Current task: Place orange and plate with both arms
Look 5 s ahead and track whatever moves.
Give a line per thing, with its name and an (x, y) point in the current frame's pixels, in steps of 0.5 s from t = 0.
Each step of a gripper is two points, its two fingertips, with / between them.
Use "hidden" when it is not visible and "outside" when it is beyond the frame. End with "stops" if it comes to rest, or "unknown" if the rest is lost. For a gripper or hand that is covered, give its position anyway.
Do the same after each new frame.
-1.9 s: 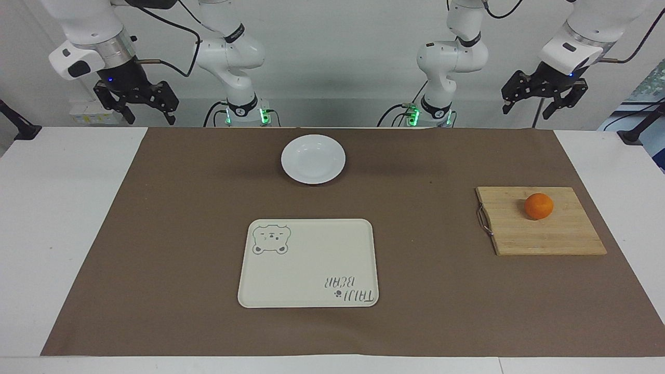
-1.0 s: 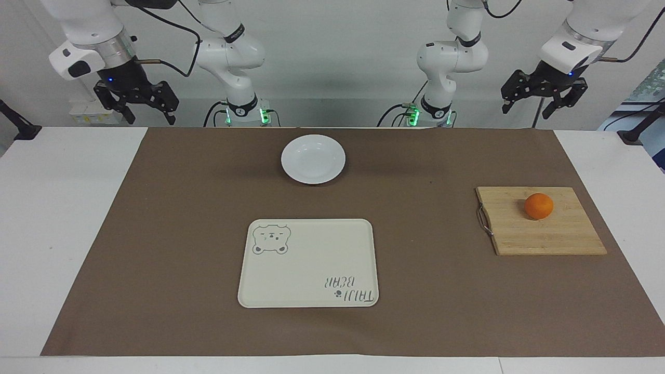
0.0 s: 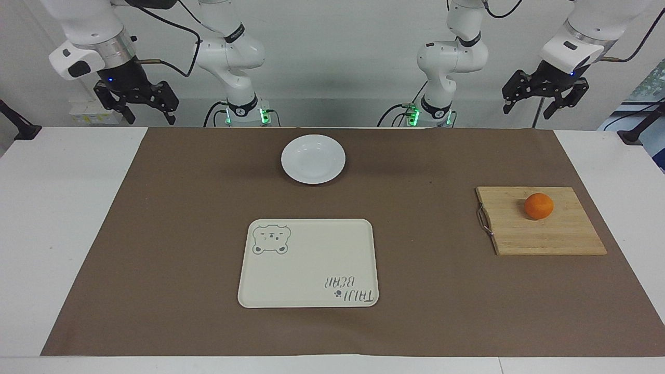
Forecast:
orange: (538, 206) (538, 206) (538, 206) (538, 206) (538, 206) (538, 206) (538, 206) (524, 205) (480, 203) (416, 192) (358, 169)
robot's left gripper: (508, 111)/(546, 115) (508, 119)/(545, 123) (519, 152)/(554, 154) (535, 182)/(567, 183) (532, 202)/(561, 203) (529, 206)/(557, 206) (528, 206)/(551, 207) (516, 204)/(540, 207) (472, 200)/(497, 206) (405, 191)/(429, 196) (344, 167)/(366, 171)

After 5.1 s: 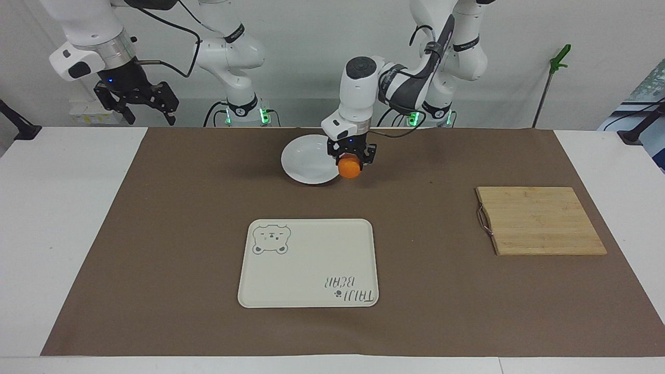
orange: (350, 166) (321, 158) (314, 155) stops
robot's left gripper: (339, 165)/(360, 169) (310, 156)/(330, 161) (303, 154)/(322, 159) (300, 153)/(323, 160) (312, 161)/(338, 166) (361, 189)/(389, 191) (425, 205)/(455, 209) (448, 181)/(480, 186) (471, 155)/(504, 161) (489, 121)/(526, 127) (493, 136)/(531, 141)
robot's right gripper: (134, 121)/(171, 122) (134, 121)/(171, 122) (133, 121)/(171, 122) (134, 121)/(171, 122) (140, 124)/(177, 125) (170, 140)/(203, 136) (207, 149)/(233, 141) (236, 157)/(257, 145) (257, 161)/(273, 147) (268, 162)/(281, 146) (271, 163)/(283, 148)

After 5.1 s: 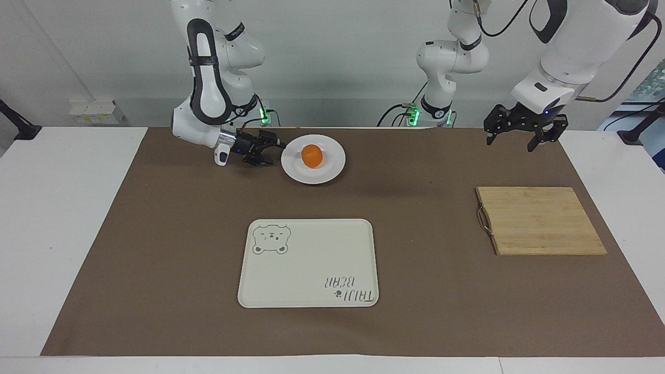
orange: (312, 156) (312, 156) (312, 156) (313, 155) (316, 154) (319, 145) (322, 141) (319, 142) (320, 156) (323, 175) (320, 204)
white plate: (313, 159) (313, 159) (313, 159) (314, 159) (316, 158) (318, 156) (320, 154) (322, 156) (323, 171) (323, 192) (319, 223)
robot's right gripper: (274, 162)/(285, 147) (284, 162)/(296, 148) (286, 161)/(298, 147) (290, 160)/(298, 151) (294, 157)/(296, 155) (295, 156)/(296, 155) (298, 154)/(299, 153) (299, 155)/(299, 155) (299, 164)/(300, 163) (299, 185)/(300, 184) (292, 213)/(293, 212)

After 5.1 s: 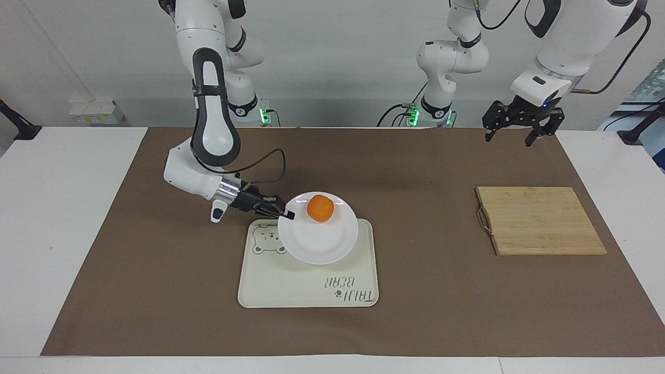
orange: (320, 208) (330, 240) (329, 258) (327, 270) (328, 265) stops
white plate: (318, 228) (316, 254) stops
robot's right gripper: (292, 217)/(293, 216) (291, 242)/(292, 242) (288, 249)/(289, 248) (287, 249)/(288, 249) (288, 248)/(289, 248) (288, 246)/(290, 245) (280, 245)/(293, 242) (263, 247)/(282, 243) (244, 246)/(268, 241) (221, 226)/(250, 221) (189, 192)/(220, 189)

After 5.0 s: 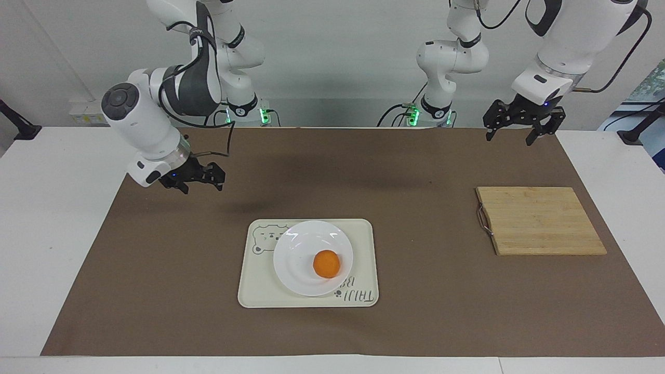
robot's right gripper: (189, 192)/(221, 189) (165, 182)/(196, 180) (142, 151)/(177, 149) (136, 120)/(172, 121) (127, 113)/(163, 115) (129, 115)/(166, 117) stops

